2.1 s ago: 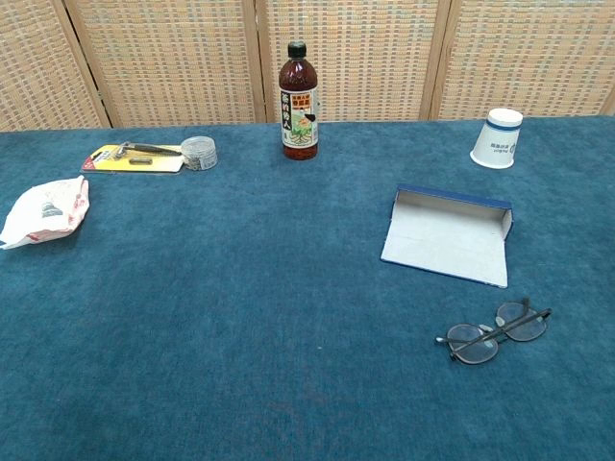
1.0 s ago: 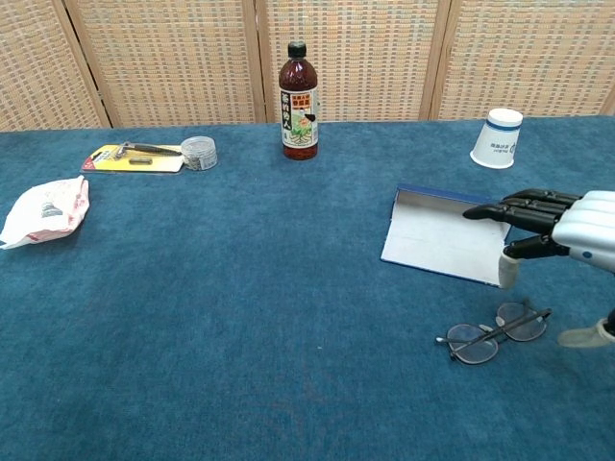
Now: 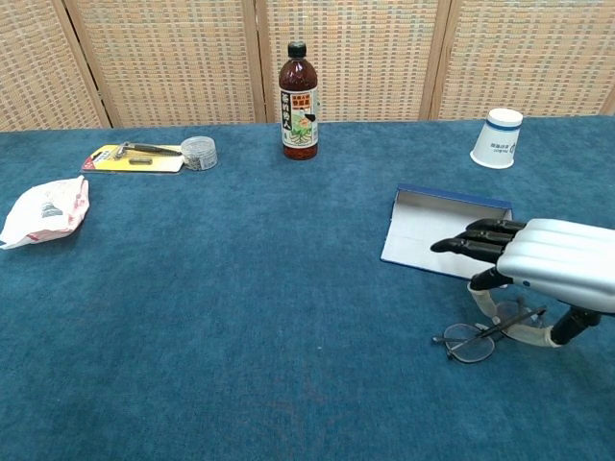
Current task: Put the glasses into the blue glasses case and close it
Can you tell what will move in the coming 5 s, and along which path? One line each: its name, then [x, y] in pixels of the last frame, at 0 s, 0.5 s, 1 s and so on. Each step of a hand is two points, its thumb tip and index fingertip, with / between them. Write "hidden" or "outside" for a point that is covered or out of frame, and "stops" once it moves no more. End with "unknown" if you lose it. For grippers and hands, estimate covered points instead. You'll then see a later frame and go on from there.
dark-framed glasses: [492, 331] [484, 312] [453, 251] [426, 222] [430, 222] [442, 223] stops
five-fingered robot hand: [504, 329]/[494, 316] [495, 319]/[496, 310] [462, 260]/[464, 253] [428, 227]/[431, 219] [432, 228]/[432, 219] [444, 227]/[443, 216] [452, 219]/[442, 192] [448, 227]/[420, 162] [431, 253]/[416, 216] [429, 275]/[415, 241] [431, 279]/[420, 247]

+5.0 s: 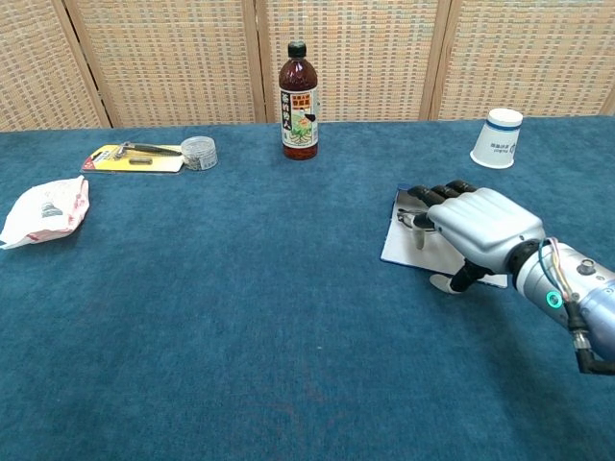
dark-framed glasses: [447, 224] [449, 219] [451, 213] [451, 212] hidden hidden hidden [478, 259] hidden hidden hidden
blue glasses case: [448, 234] [451, 226] [454, 208] [454, 208] [456, 208] [461, 208] [475, 230] [480, 254] stops
five-fingered robot hand: [431, 279]/[420, 247] [434, 262]/[429, 246] [438, 230]/[435, 217] [445, 218]/[445, 203] [448, 215]/[448, 201] [455, 207]/[454, 194] [487, 224]/[484, 208] [494, 249]/[490, 232] [489, 256]/[479, 238] [484, 246]/[455, 211] [479, 237]/[441, 192]

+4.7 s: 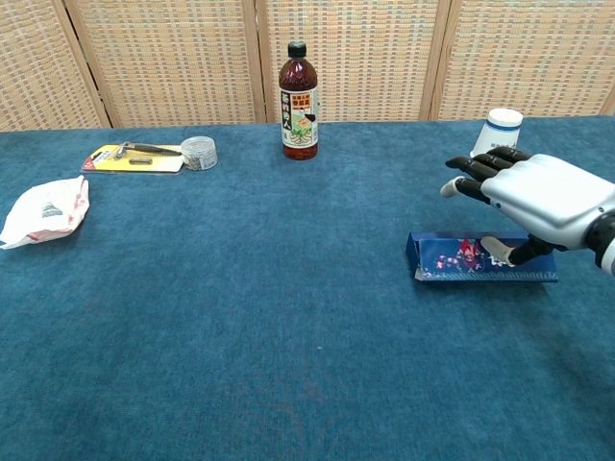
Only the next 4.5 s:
five-fingered robot hand: [483, 240]/[443, 194] [476, 235]/[439, 191] [475, 230]/[439, 187] [476, 231]/[438, 167] [484, 238]/[437, 156] [500, 269]/[433, 184] [491, 283]/[439, 218] [478, 276]/[455, 233] [488, 290]/[425, 210] [603, 207]/[550, 86]

